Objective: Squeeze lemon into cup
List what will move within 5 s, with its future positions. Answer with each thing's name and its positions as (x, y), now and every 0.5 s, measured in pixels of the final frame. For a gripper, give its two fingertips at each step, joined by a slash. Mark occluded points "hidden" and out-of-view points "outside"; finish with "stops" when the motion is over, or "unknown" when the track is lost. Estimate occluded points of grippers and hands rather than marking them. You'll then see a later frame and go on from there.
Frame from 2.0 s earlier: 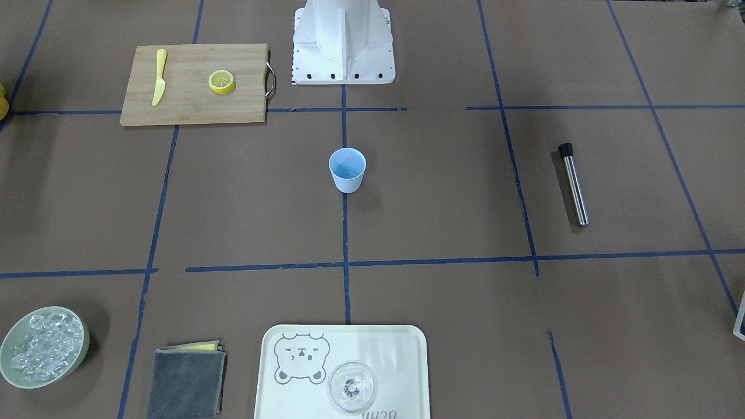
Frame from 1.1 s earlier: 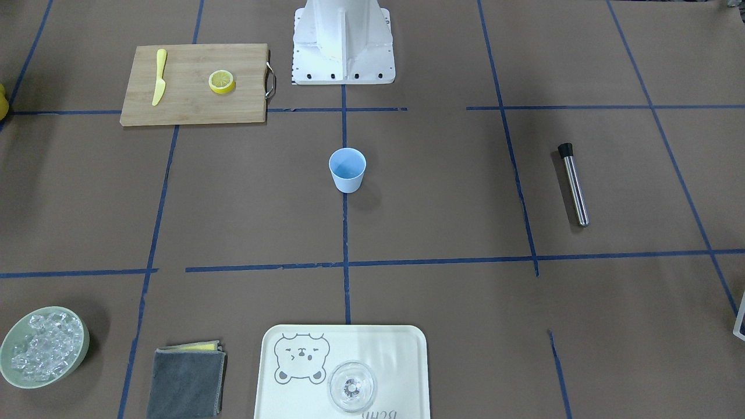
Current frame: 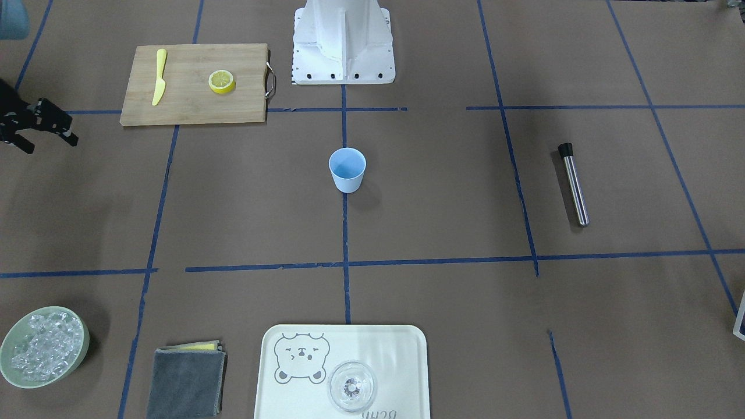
lemon slice: (221, 81) (221, 81) (221, 81) (221, 81) (221, 82) (219, 82) (217, 83) (216, 83) (215, 82) (214, 81) (237, 91)
robot's right gripper: (75, 143)/(34, 150) (184, 104)/(148, 107) (221, 71)/(184, 72) (240, 73)/(205, 75) (237, 80)/(202, 81) (234, 84)/(202, 84) (231, 87)/(206, 87) stops

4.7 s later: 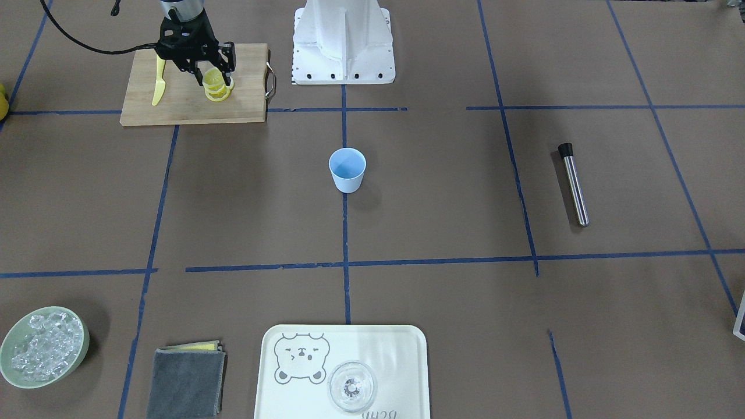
lemon slice: (214, 80) (246, 95) (278, 110) (310, 125) (323, 134) (334, 143) (345, 150) (346, 153) (347, 157) (347, 163) (348, 168)
robot's right gripper: (226, 86)/(203, 86) (234, 87)/(210, 87) (277, 91)/(252, 91) (323, 128)/(297, 126) (365, 159)/(338, 155) (369, 162)/(343, 159) (357, 156)/(330, 152) (357, 159)/(330, 154) (360, 161)/(332, 156) (364, 161)/(328, 155) (326, 144)/(285, 139)

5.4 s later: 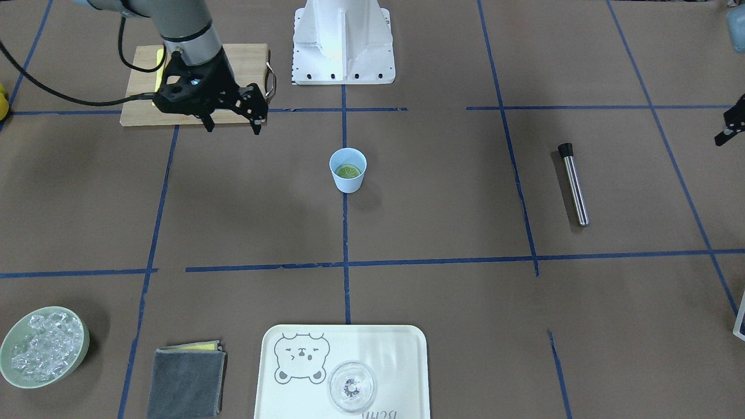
steel muddler with black tip: (574, 184) (574, 184) (574, 184) (573, 186) (573, 187) (566, 184) (535, 161) (493, 146) (441, 138) (389, 129) (359, 129)
robot's left gripper: outside/(722, 143) (669, 177)/(630, 165) (611, 198)/(578, 194) (588, 203)/(557, 199) (576, 202)/(559, 200) (575, 205)/(563, 203) (554, 178)/(540, 176) (464, 147)/(449, 143) (400, 121)/(383, 114) (362, 118)/(345, 108) (360, 142)/(344, 136)
robot's right gripper: (255, 132)/(212, 130) (171, 133)/(124, 133) (156, 132)/(110, 132) (154, 132)/(108, 132) (154, 131)/(108, 131) (155, 131)/(110, 130) (156, 130)/(110, 130) (155, 130)/(109, 130) (153, 129)/(107, 129) (148, 128)/(102, 128) (145, 127)/(99, 126)

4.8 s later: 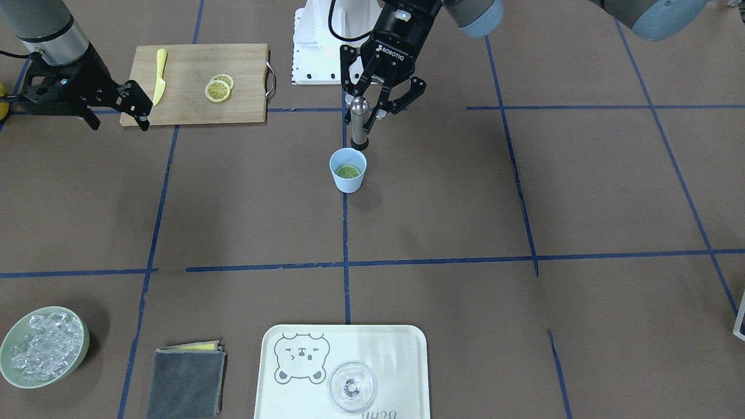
steel muddler with black tip: (359, 125) (359, 136) (360, 147) (359, 147) (358, 150) (355, 148) (351, 142) (344, 125) (360, 120) (425, 144) (509, 157)
robot's left gripper: (361, 130)/(345, 122) (365, 154)/(351, 148) (363, 152)/(349, 146) (362, 153)/(349, 147) (361, 156)/(348, 150) (358, 153)/(345, 148) (357, 150)/(344, 145) (344, 125)/(331, 118) (352, 112)/(337, 103) (438, 165)/(424, 155) (580, 206)/(565, 198)
robot's right gripper: (145, 128)/(99, 127) (146, 126)/(100, 125) (146, 125)/(100, 124) (146, 125)/(100, 124) (146, 124)/(100, 123) (147, 122)/(101, 122) (147, 122)/(101, 121) (147, 122)/(101, 121) (144, 118)/(98, 117) (141, 114)/(97, 110) (142, 113)/(97, 110)

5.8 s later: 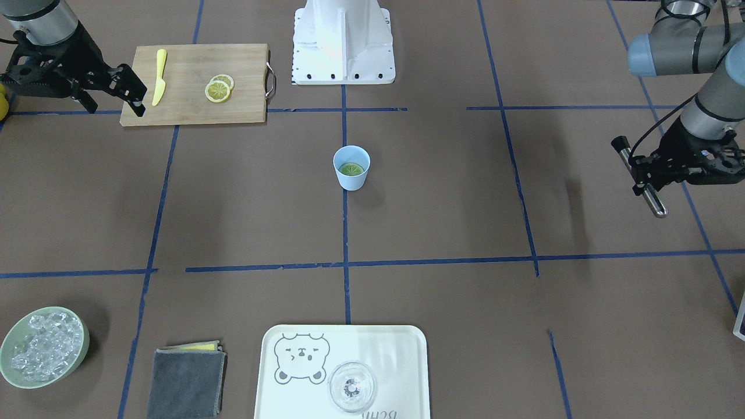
steel muddler with black tip: (639, 177) (618, 181) (598, 185) (583, 184) (578, 180) stops
robot's left gripper: (648, 194)/(636, 194) (633, 213)/(620, 214) (597, 207)/(584, 207) (587, 200)/(575, 199) (584, 197)/(572, 196) (584, 197)/(573, 197) (588, 197)/(568, 198) (597, 194)/(558, 193) (689, 186)/(642, 177) outside outside
robot's right gripper: (141, 113)/(97, 110) (141, 113)/(96, 110) (141, 113)/(96, 110) (141, 113)/(97, 110) (141, 113)/(97, 110) (142, 113)/(97, 110) (142, 111)/(97, 108) (141, 112)/(96, 110) (82, 132)/(32, 134) outside outside

